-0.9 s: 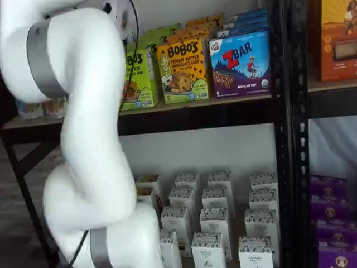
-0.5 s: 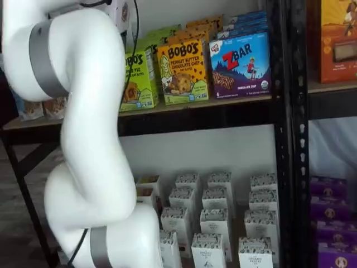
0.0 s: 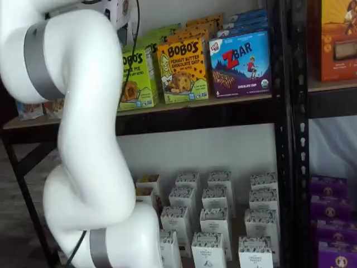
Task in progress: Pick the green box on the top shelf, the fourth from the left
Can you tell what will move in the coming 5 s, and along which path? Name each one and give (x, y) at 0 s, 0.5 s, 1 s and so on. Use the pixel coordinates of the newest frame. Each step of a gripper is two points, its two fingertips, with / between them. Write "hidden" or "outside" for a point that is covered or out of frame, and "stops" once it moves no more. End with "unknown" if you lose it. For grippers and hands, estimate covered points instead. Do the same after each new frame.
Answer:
white gripper with black fingers: (109, 53)/(116, 51) (115, 52)/(123, 50) (122, 56)/(130, 53) (127, 59)/(134, 56) (131, 61)/(138, 58) (132, 64)/(139, 60) (133, 66)/(140, 62) (133, 69)/(141, 64) (134, 70)/(141, 65) stops

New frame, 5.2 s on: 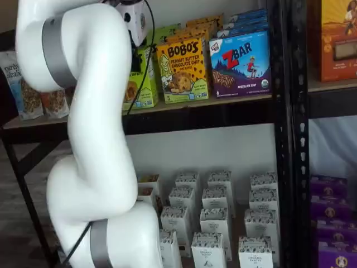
green Bobo's apple pie box: (134, 80) (134, 80) (134, 80) (134, 80) (136, 78) (135, 78) (132, 78) (130, 79) (128, 81) (128, 84) (129, 86)
white gripper with black fingers: (136, 71)/(141, 68) (136, 71)/(140, 69) (136, 71)/(139, 69) (136, 71)/(139, 69) (137, 70)/(140, 68) (136, 70)/(139, 67) (132, 70)/(136, 67) (129, 71)/(134, 69) (127, 73)/(132, 71) (128, 76)/(133, 74) (129, 78)/(133, 75)

